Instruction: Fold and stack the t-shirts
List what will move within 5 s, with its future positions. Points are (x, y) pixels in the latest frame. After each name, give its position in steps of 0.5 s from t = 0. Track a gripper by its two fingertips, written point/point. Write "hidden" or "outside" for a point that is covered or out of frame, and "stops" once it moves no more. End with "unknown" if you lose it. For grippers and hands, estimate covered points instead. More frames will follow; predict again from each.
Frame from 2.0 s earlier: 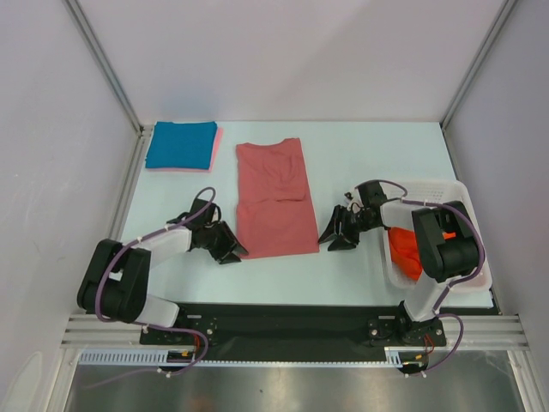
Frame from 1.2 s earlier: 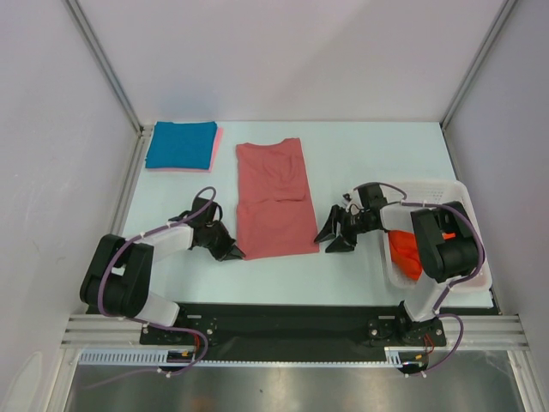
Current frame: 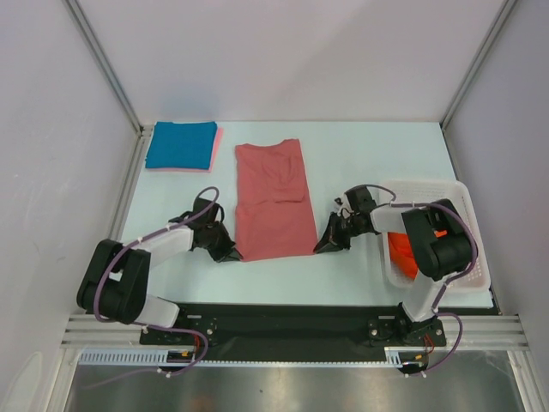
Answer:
salmon-red t-shirt: (273, 203) (272, 228) (272, 229) (271, 208) (271, 200) (271, 197) (269, 191) stops
robot's left gripper: (240, 258)/(240, 258) (235, 287)/(235, 287) (232, 290)/(232, 290) (233, 217)/(233, 217) (238, 179)/(238, 179) (239, 176)/(239, 176) (235, 169)/(239, 166) (232, 155)/(235, 152) (265, 174)/(265, 174) (254, 159)/(254, 159) (244, 151)/(246, 149)
robot's right gripper: (315, 251)/(315, 251) (320, 275)/(320, 275) (322, 280)/(322, 280) (308, 203)/(308, 203) (298, 169)/(298, 169) (301, 168)/(301, 168) (298, 160)/(300, 161) (305, 149)/(314, 155) (270, 168)/(270, 168) (283, 162)/(283, 162) (301, 156)/(301, 156)

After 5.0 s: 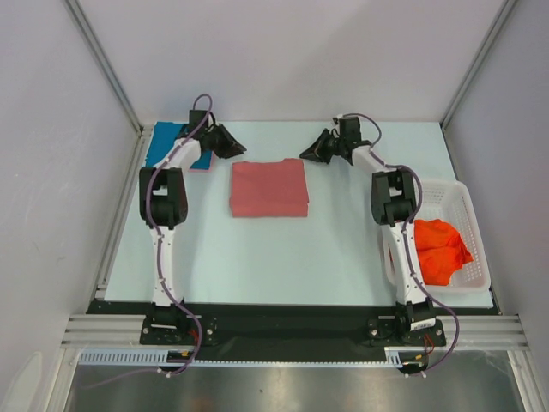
robot's left gripper: (244, 151)/(246, 149) (248, 184)/(249, 184) (243, 211)/(243, 211) (236, 214)/(237, 214) (208, 209)/(217, 202) (181, 233)/(198, 215) (177, 250)/(192, 223) (172, 263)/(186, 235) (167, 266)/(180, 238) (193, 251)/(205, 225) (211, 225)/(216, 199)
robot's right gripper: (301, 156)/(301, 156) (287, 164)/(287, 164) (301, 206)/(301, 206) (303, 199)/(303, 199) (276, 204)/(286, 203) (268, 237)/(282, 212) (255, 247)/(254, 219) (237, 240)/(236, 220) (238, 218)/(238, 211) (240, 213)/(240, 212) (243, 201)/(244, 200)

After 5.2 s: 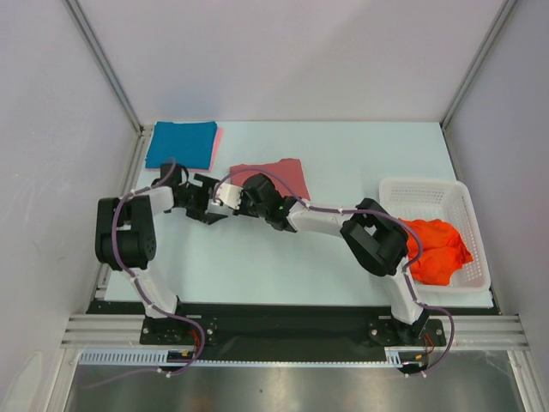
salmon-red t-shirt: (269, 190) (269, 189) (269, 188) (268, 188) (265, 188) (251, 173) (225, 150) (219, 149) (214, 148) (210, 146) (206, 144)
robot's left gripper: (226, 215)/(231, 189) (234, 201)/(237, 176) (243, 192)/(247, 171) (240, 183)/(242, 177) (240, 172)/(240, 172) (229, 151)/(229, 151) (218, 110)/(218, 110) (207, 113)/(207, 113) (202, 112)/(202, 112) (199, 109)/(199, 109) (196, 103)/(196, 103)
robot's right gripper: (243, 201)/(244, 200) (244, 197)/(244, 196) (245, 197)/(245, 196) (246, 195)/(246, 194) (262, 199)/(282, 177) (318, 224)/(344, 205) (320, 226)/(345, 208) (326, 221)/(351, 205) (324, 222)/(349, 206) (322, 221)/(347, 205) (321, 219)/(346, 203)

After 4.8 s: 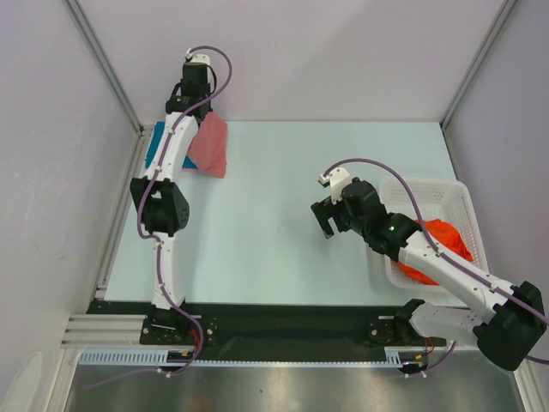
salmon-red t-shirt: (207, 145) (203, 143) (200, 141) (198, 141) (196, 141) (192, 142) (188, 143) (179, 144) stops
robot's left gripper: (197, 104)/(197, 104) (194, 102)/(194, 102) (190, 97)/(190, 97) (185, 96)/(185, 96) (184, 101)/(184, 101) (172, 103)/(172, 103) (170, 110)/(170, 110) (143, 118)/(159, 117) (173, 85)/(194, 81) (264, 197)/(293, 199) (234, 243)/(250, 242)
robot's right gripper: (321, 219)/(346, 203) (320, 218)/(344, 202) (319, 218)/(343, 202) (317, 216)/(342, 200) (310, 213)/(334, 197) (301, 209)/(324, 193) (296, 206)/(318, 190) (293, 204)/(316, 189) (309, 201)/(335, 191) (339, 230)/(365, 226) (347, 244)/(368, 245)

